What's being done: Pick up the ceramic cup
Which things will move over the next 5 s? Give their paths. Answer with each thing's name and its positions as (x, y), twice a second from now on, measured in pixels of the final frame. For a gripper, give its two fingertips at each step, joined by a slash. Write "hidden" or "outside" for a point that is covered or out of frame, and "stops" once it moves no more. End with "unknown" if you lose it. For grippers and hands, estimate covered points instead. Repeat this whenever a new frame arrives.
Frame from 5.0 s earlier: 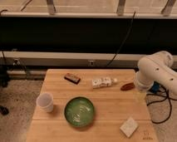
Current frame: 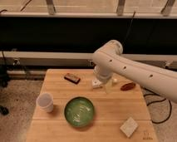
robot's right gripper: (107, 94)/(93, 78) (102, 93)/(88, 78) (97, 92)/(82, 78) (90, 91)/(74, 78) (85, 91)/(68, 79) (79, 90)/(61, 79) (74, 91)/(56, 81) (70, 91)/(51, 83) (68, 93)/(47, 86) (66, 96)/(46, 89) (66, 98)/(45, 92)

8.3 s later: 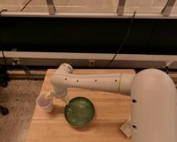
white cup: (46, 102) (46, 102) (46, 102) (46, 102) (46, 102) (45, 102) (48, 98) (49, 95) (50, 94) (50, 93) (50, 92)
robot's right gripper: (66, 105)/(47, 100) (66, 105)/(47, 100) (66, 105)/(46, 101) (62, 104)/(43, 101) (57, 104)/(49, 104) (53, 104)/(51, 104) (55, 101)/(53, 101) (56, 98)/(55, 98) (58, 96)/(56, 96) (58, 95)/(57, 95) (58, 93)/(57, 93)

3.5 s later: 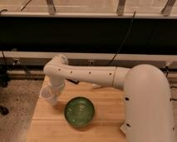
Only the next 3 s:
white cup: (49, 95) (50, 94) (50, 93) (50, 92) (51, 90) (51, 89) (51, 89)
robot's right gripper: (56, 98)/(55, 98) (58, 96)/(56, 96) (58, 95)/(57, 95) (58, 93)/(57, 93) (59, 92)/(57, 92) (59, 92)/(58, 91) (59, 91)/(58, 91)

